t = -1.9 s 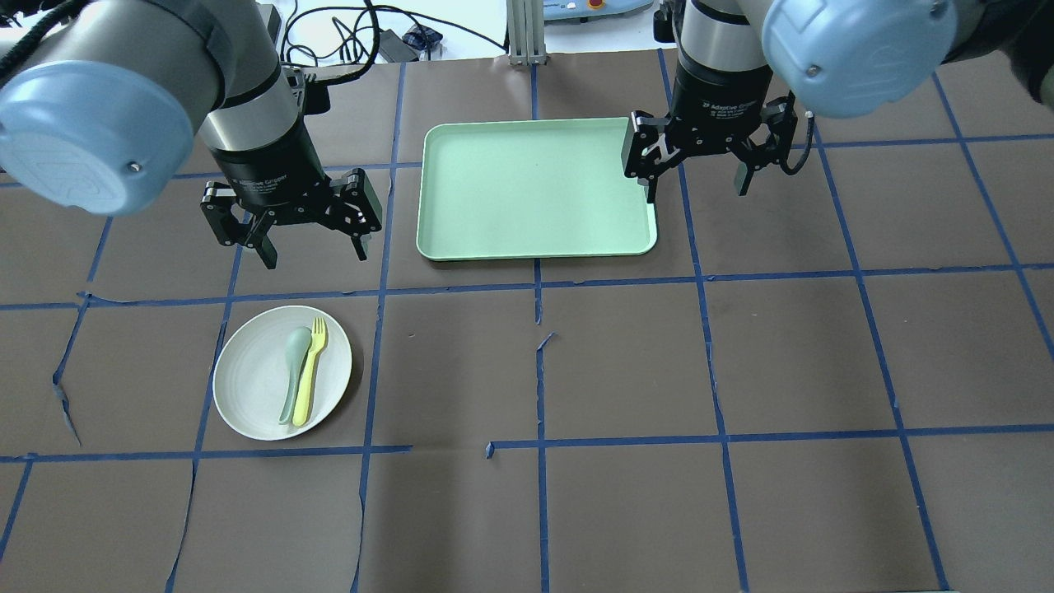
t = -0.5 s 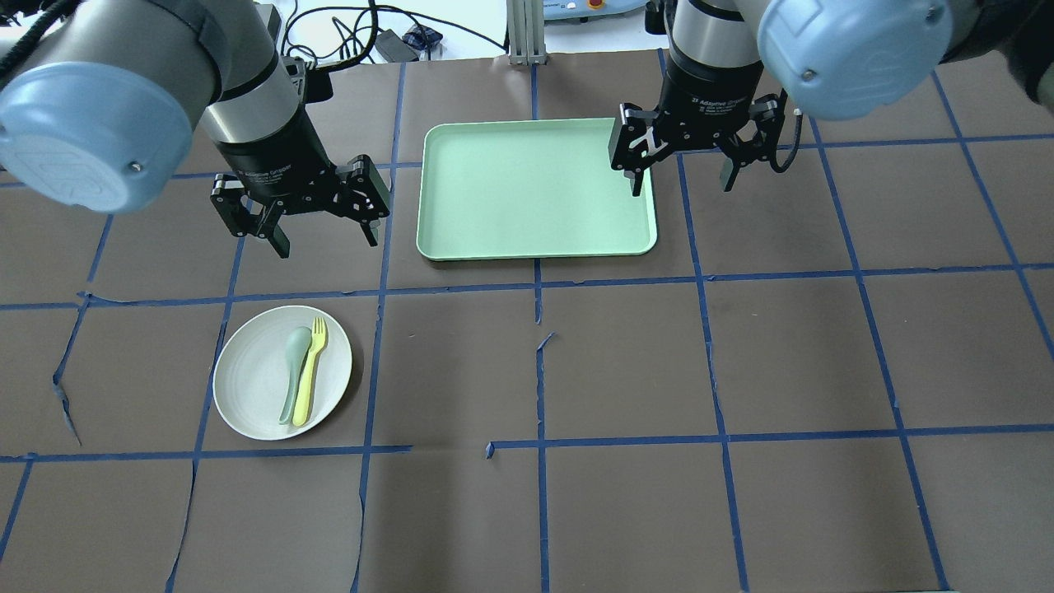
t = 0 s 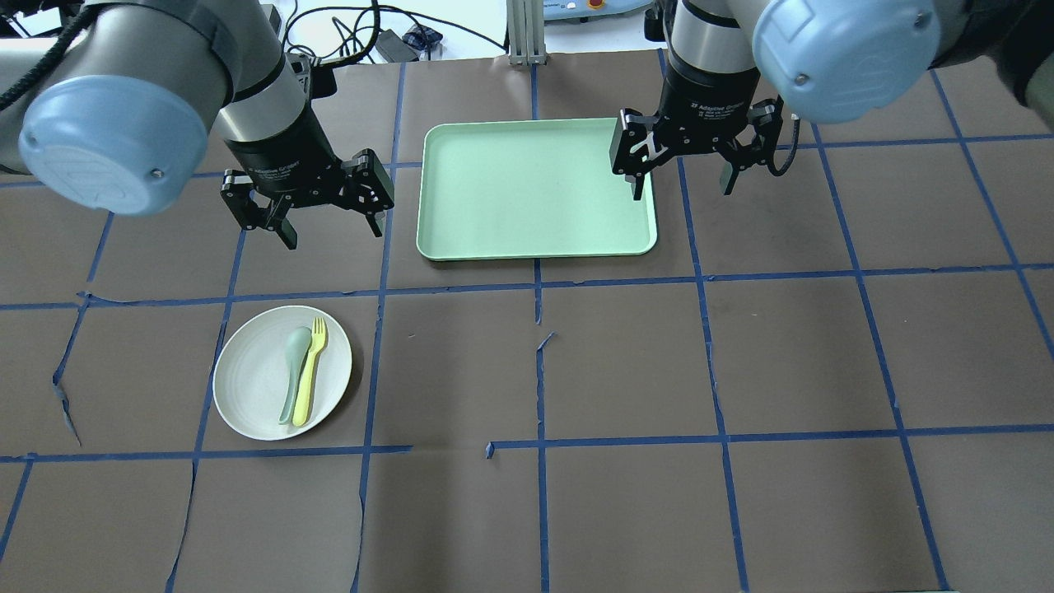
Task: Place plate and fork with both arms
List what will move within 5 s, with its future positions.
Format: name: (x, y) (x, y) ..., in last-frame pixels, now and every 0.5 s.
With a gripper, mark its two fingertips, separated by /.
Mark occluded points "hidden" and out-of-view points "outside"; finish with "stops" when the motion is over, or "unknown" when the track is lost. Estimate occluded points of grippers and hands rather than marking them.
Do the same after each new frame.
white round plate: (282, 372) (282, 372) (282, 372) (282, 372) (282, 372) (282, 372) (282, 372) (288, 362) (327, 298) (366, 234) (428, 174)
yellow fork: (310, 372) (310, 372) (310, 372) (310, 372) (310, 372) (310, 372) (310, 372) (316, 362) (354, 298) (393, 234) (454, 176)
pale green spoon: (293, 372) (293, 372) (293, 372) (293, 372) (293, 372) (293, 372) (293, 372) (299, 362) (337, 301) (375, 241) (436, 185)
robot's left gripper: (299, 244)/(377, 232) (296, 244)/(374, 231) (292, 248)/(369, 235) (216, 249)/(290, 235) (161, 306)/(221, 295) (184, 360)/(233, 352) (205, 379)/(240, 375) (223, 378)/(227, 377) (217, 329)/(219, 329) (268, 262)/(270, 261) (371, 193)/(373, 192)

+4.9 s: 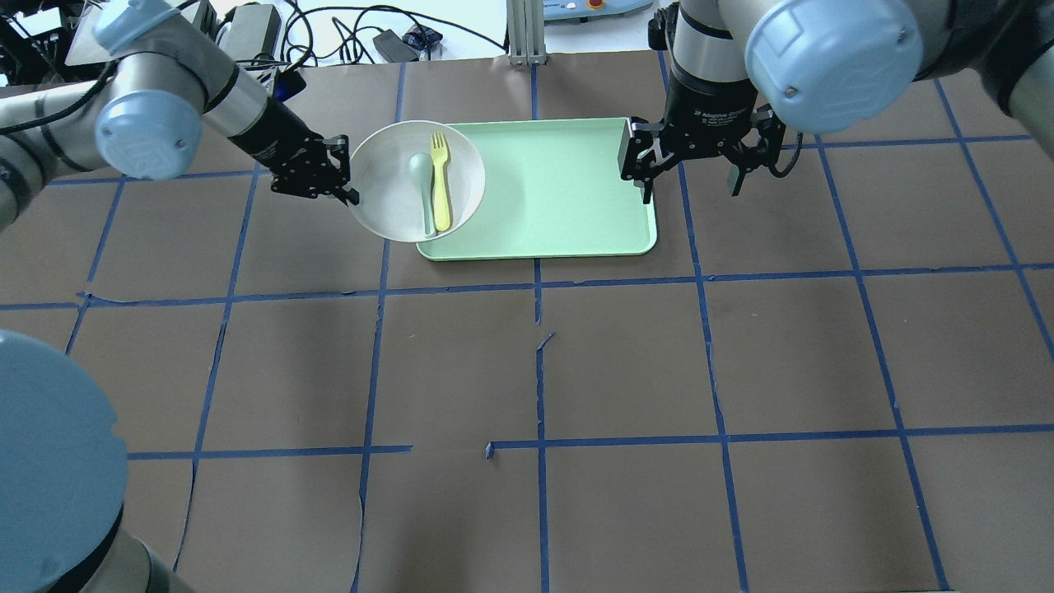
white round plate: (415, 181) (495, 145) (543, 150) (539, 166) (537, 175) stops
yellow fork: (441, 183) (516, 147) (561, 151) (557, 167) (555, 177) stops
pale green spoon: (423, 191) (500, 157) (546, 160) (542, 176) (539, 185) stops
robot's left gripper: (354, 202)/(356, 201) (444, 166)/(446, 165) (488, 174)/(490, 173) (485, 187)/(487, 186) (474, 188)/(487, 183) (392, 178)/(443, 167) (312, 188)/(373, 182) (302, 218)/(363, 212) (306, 235)/(366, 230) (310, 242)/(369, 237) (311, 245)/(370, 240)
robot's right gripper: (649, 197)/(729, 191) (649, 199)/(728, 192) (649, 198)/(728, 191) (648, 197)/(727, 190) (643, 182)/(720, 176) (618, 120)/(688, 119) (584, 119)/(638, 124) (563, 151)/(602, 154) (555, 165)/(585, 167) (553, 177)/(576, 179) (552, 183)/(575, 185)

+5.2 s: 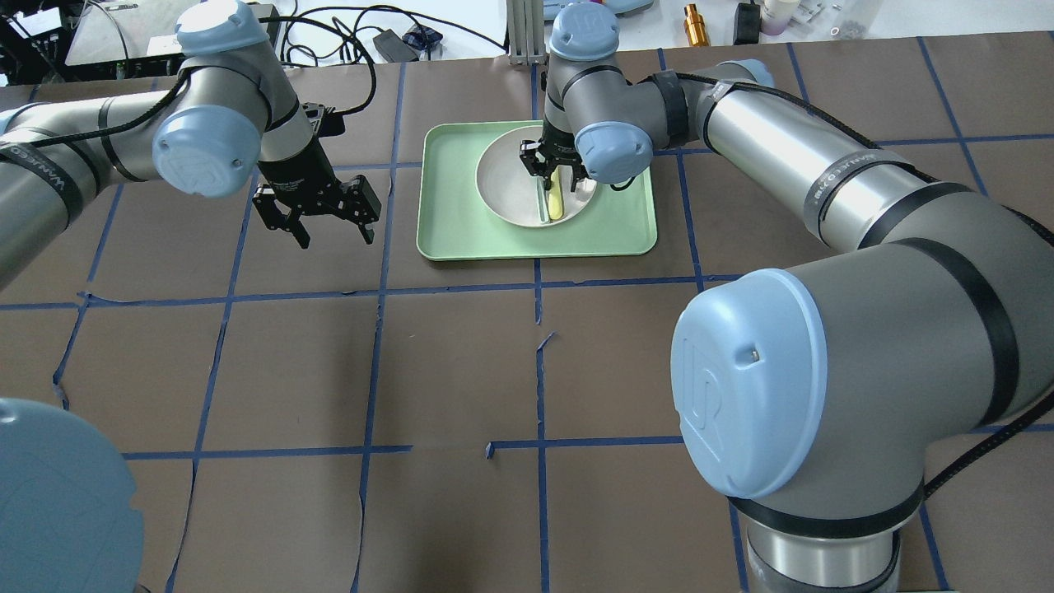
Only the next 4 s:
yellow fork: (555, 178) (557, 177) (566, 175) (588, 172) (609, 169) (609, 176) (603, 181) stops
robot's left gripper: (310, 245)/(369, 241) (307, 246)/(366, 241) (304, 246)/(363, 241) (303, 245)/(362, 240) (304, 244)/(363, 239) (302, 249)/(363, 244) (299, 251)/(361, 246) (288, 242)/(355, 235) (258, 216)/(332, 207)
robot's right gripper: (551, 184)/(575, 186) (555, 186)/(569, 187) (559, 176)/(564, 176) (586, 142)/(591, 142) (616, 165)/(622, 165) (615, 180)/(621, 180) (608, 175)/(644, 177) (644, 156)/(708, 153) (659, 158)/(736, 154)

